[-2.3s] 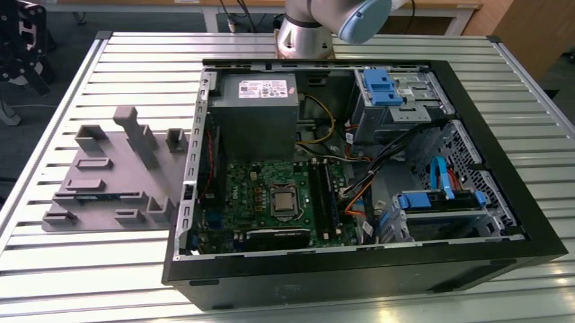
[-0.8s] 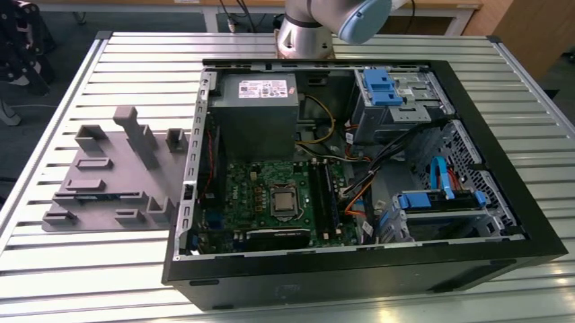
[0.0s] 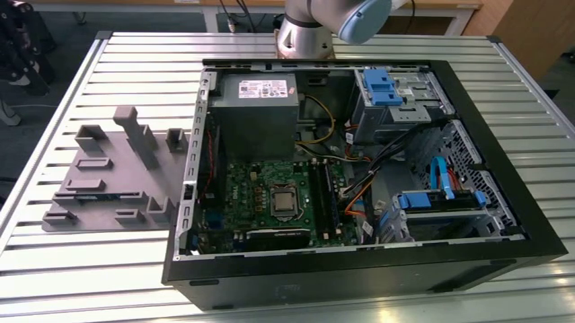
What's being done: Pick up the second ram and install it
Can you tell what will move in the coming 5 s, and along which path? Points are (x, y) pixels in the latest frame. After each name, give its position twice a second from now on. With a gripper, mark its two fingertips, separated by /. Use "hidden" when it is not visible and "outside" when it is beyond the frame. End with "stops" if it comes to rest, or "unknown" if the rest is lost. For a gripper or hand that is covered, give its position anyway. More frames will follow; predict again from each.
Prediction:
gripper: (45, 98)/(45, 98) (43, 98)/(43, 98) (39, 98)/(37, 101) (39, 97)/(33, 108) (40, 99)/(32, 113) (40, 100)/(32, 113) (41, 98)/(33, 112) (41, 98)/(33, 113) (43, 101)/(35, 115) (44, 104)/(36, 119) (46, 108)/(39, 122)

